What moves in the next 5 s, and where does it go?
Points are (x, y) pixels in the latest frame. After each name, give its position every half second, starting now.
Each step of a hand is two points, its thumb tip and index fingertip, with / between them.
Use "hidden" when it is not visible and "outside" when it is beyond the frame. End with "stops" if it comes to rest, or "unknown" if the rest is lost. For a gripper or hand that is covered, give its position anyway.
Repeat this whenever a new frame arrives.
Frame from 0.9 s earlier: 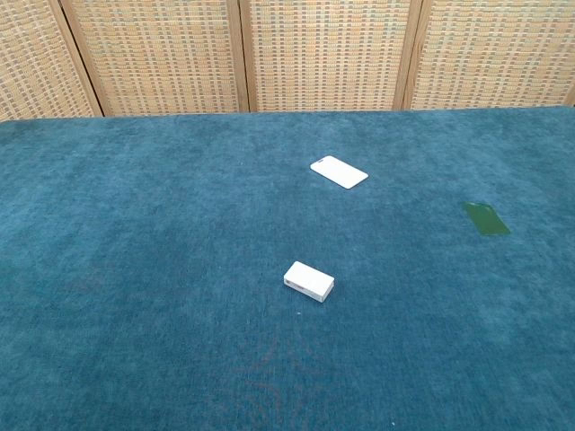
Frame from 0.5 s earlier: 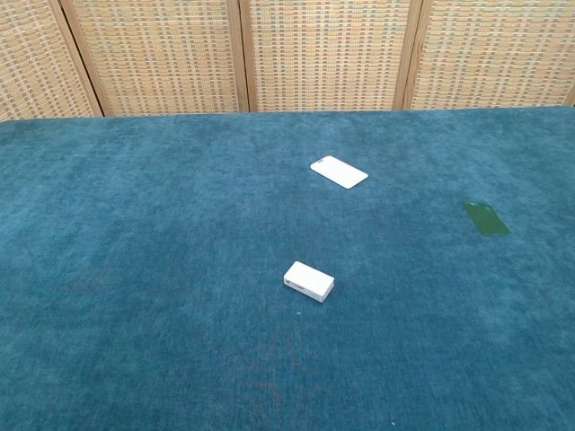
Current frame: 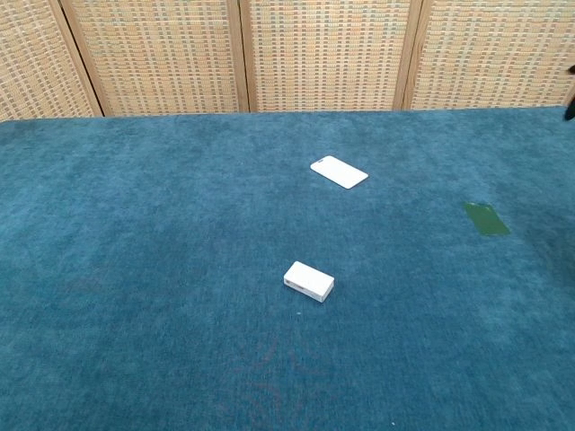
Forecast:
right robot hand: (573, 136)/(567, 118) (517, 175)/(502, 162) (491, 197)/(476, 189) (491, 204)/(476, 199) (491, 207)/(475, 202) (491, 204)/(474, 189) (487, 205)/(477, 189) (486, 212)/(482, 201) (488, 215)/(484, 208) stops

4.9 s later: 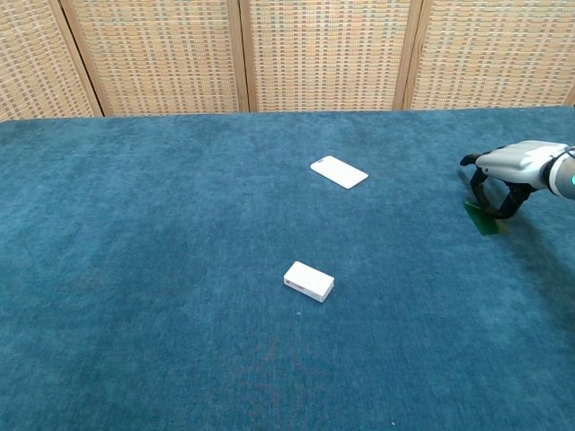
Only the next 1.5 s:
green tape strip: (487, 219) (487, 213) (525, 203) hidden
right robot hand: (491, 215)/(488, 211) (490, 204)/(486, 201) (533, 189)/(528, 185) outside

